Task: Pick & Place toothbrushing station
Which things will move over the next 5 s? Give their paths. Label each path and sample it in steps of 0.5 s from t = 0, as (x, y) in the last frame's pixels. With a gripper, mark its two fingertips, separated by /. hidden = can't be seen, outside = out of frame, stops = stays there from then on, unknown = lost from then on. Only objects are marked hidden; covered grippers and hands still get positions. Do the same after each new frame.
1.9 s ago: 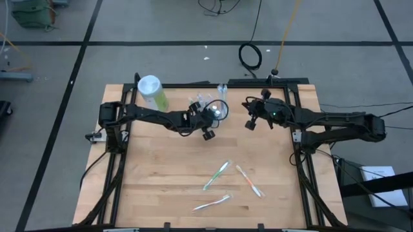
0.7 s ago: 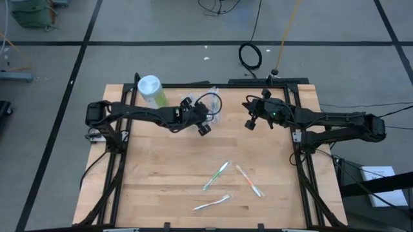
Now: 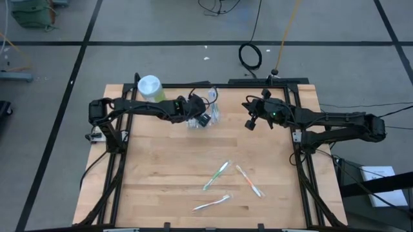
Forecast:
robot's left gripper: (200, 107)/(200, 108) (198, 108)/(199, 108) (198, 111)/(198, 111) (200, 116)/(200, 116) (199, 115)/(200, 115) (201, 115)/(201, 115) (201, 115)/(202, 116) (201, 114)/(202, 115) (203, 106)/(203, 107) (205, 111)/(206, 112) (206, 113)/(206, 114)
robot's right gripper: (242, 104)/(242, 104) (242, 104)/(242, 104) (242, 104)/(242, 104) (242, 104)/(242, 104) (242, 104)/(242, 104) (242, 104)/(242, 104) (238, 116)/(239, 114) (231, 134)/(232, 130) (240, 166)/(241, 163) (241, 177)/(243, 174) (240, 177)/(242, 174)

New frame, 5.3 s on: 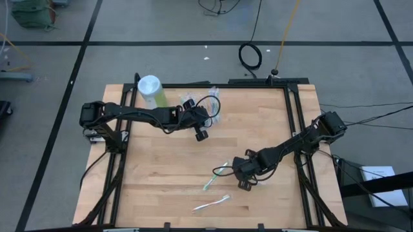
orange and white toothbrush: (247, 177) hidden hidden (215, 101) (214, 103) stops
robot's left gripper: (207, 117)/(207, 118) (197, 119)/(198, 119) (186, 105)/(187, 105) (186, 104)/(187, 105) (186, 105)/(187, 106) (185, 105)/(186, 106) (185, 105)/(186, 106) (189, 114)/(189, 115) (202, 153)/(203, 154) (211, 185)/(211, 186) (207, 196)/(207, 201)
robot's right gripper: (241, 173)/(241, 172) (237, 163)/(237, 163) (222, 116)/(222, 116) (218, 97)/(218, 97) (216, 100)/(216, 100) (218, 108)/(218, 108) (217, 114)/(217, 114) (216, 115)/(218, 111) (228, 113)/(230, 108) (233, 113)/(235, 108) (234, 122)/(235, 116)

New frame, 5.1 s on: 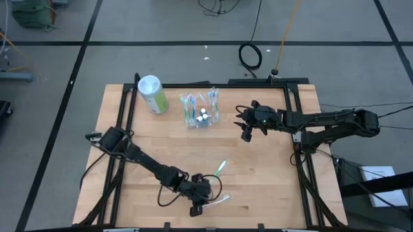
pink and white toothbrush: (212, 203) (214, 206) (214, 204) (207, 177) (205, 151) (215, 143) (217, 143) (219, 142) stops
robot's left gripper: (208, 198)/(208, 203) (206, 204)/(205, 211) (203, 202)/(203, 202) (201, 177)/(201, 178) (198, 152)/(199, 153) (210, 146)/(211, 146) (210, 141)/(210, 142) (213, 144)/(214, 145) (216, 141)/(216, 143) (219, 143)/(220, 145) (222, 139)/(223, 149)
robot's right gripper: (234, 122)/(236, 117) (233, 122)/(235, 116) (233, 121)/(235, 116) (233, 121)/(235, 116) (228, 144)/(225, 137) (224, 145)/(222, 138) (223, 143)/(222, 139) (224, 144)/(222, 136) (224, 141)/(223, 138) (223, 141)/(223, 140) (220, 142)/(220, 141)

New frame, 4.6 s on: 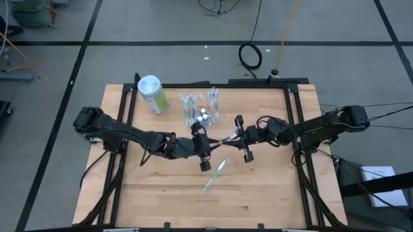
pink and white toothbrush: (223, 140) (222, 142) (221, 141) (217, 136) (205, 121) (197, 100) (188, 104) (190, 109) stops
robot's left gripper: (220, 142)/(221, 145) (221, 136)/(223, 145) (223, 140)/(223, 143) (220, 140)/(221, 140) (205, 120)/(205, 120) (199, 96)/(199, 97) (190, 103)/(190, 103) (191, 108)/(192, 109) (187, 110)/(188, 110) (187, 112)/(188, 113) (177, 110)/(185, 114)
robot's right gripper: (223, 141)/(223, 141) (220, 142)/(220, 142) (220, 143)/(220, 141) (220, 142)/(219, 135) (229, 131)/(230, 123) (229, 131)/(230, 123) (229, 130)/(230, 122) (229, 130)/(231, 123) (229, 131)/(231, 123) (229, 131)/(231, 124) (229, 137)/(230, 130)

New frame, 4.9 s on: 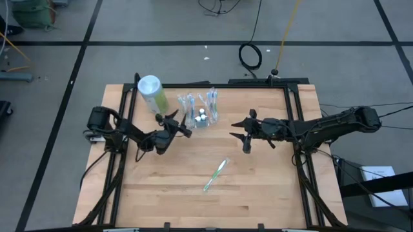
green and white toothbrush: (216, 175) (216, 175) (215, 175) (215, 175) (214, 176) (204, 151) (208, 118) (210, 101) (208, 100) (211, 103) (212, 106)
robot's left gripper: (180, 110)/(187, 114) (176, 112)/(183, 117) (180, 121)/(185, 126) (183, 122)/(187, 128) stops
robot's right gripper: (230, 132)/(231, 125) (219, 160)/(217, 152) (215, 185)/(210, 179) (212, 184)/(207, 178) (210, 183)/(210, 183) (195, 157)/(195, 157) (212, 115)/(212, 115) (211, 97)/(211, 97) (206, 97)/(206, 97) (213, 99)/(213, 99) (214, 105)/(214, 105)

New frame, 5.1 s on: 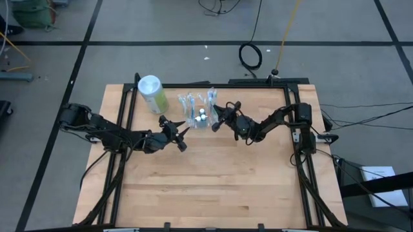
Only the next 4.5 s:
robot's left gripper: (186, 122)/(190, 127) (186, 122)/(190, 127) (186, 122)/(190, 128) (186, 125)/(190, 131) (188, 126)/(191, 132) (171, 117)/(174, 124) (156, 113)/(158, 120) (147, 117)/(148, 125) (155, 126)/(156, 133) (161, 137)/(161, 145)
robot's right gripper: (214, 106)/(214, 106) (213, 107)/(214, 106) (215, 114)/(218, 109) (235, 118)/(238, 113) (248, 126)/(250, 120) (253, 127)/(255, 122) (257, 133)/(257, 128) stops

